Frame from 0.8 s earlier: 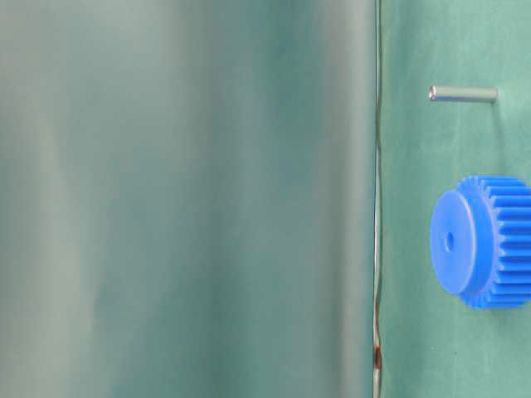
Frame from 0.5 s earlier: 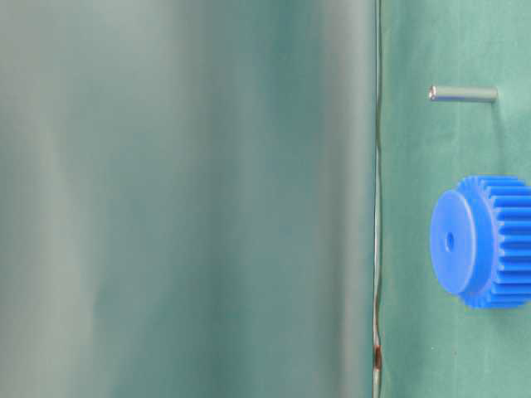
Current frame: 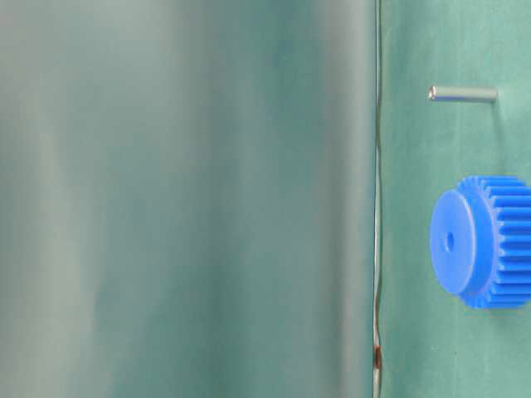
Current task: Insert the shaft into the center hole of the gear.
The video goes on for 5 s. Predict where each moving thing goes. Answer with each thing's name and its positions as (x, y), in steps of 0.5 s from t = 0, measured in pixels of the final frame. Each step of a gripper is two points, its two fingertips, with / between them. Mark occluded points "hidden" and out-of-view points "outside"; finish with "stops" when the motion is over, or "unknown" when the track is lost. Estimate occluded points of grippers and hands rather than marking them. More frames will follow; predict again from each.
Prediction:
metal shaft: (463, 94) (463, 94) (463, 94) (463, 94) (464, 94) (444, 98) (409, 104) (400, 154) (397, 214) (401, 247) (414, 246)
black robot gripper: outside (284, 61)/(264, 72) (390, 89)/(362, 90) (439, 102)/(414, 101) (441, 103)/(427, 103) (416, 107)/(407, 108) (379, 113)/(371, 114) (369, 164)/(362, 164) (365, 225)/(360, 224) (370, 260)/(365, 257) (385, 260)/(379, 257)

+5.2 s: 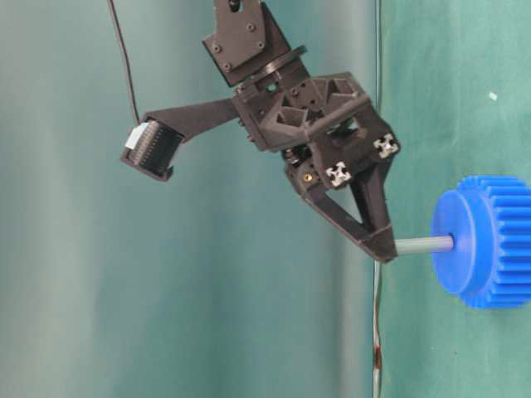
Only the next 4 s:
metal shaft: (419, 245) (436, 244) hidden hidden hidden (469, 242) stops
black robot gripper: (390, 260)/(384, 257) (407, 257)/(401, 255) (435, 254)/(427, 252) (450, 253)/(437, 249) (451, 256)/(430, 246) (352, 256)/(342, 249) (235, 172)/(229, 175) (203, 76)/(198, 75) (208, 31)/(202, 46)

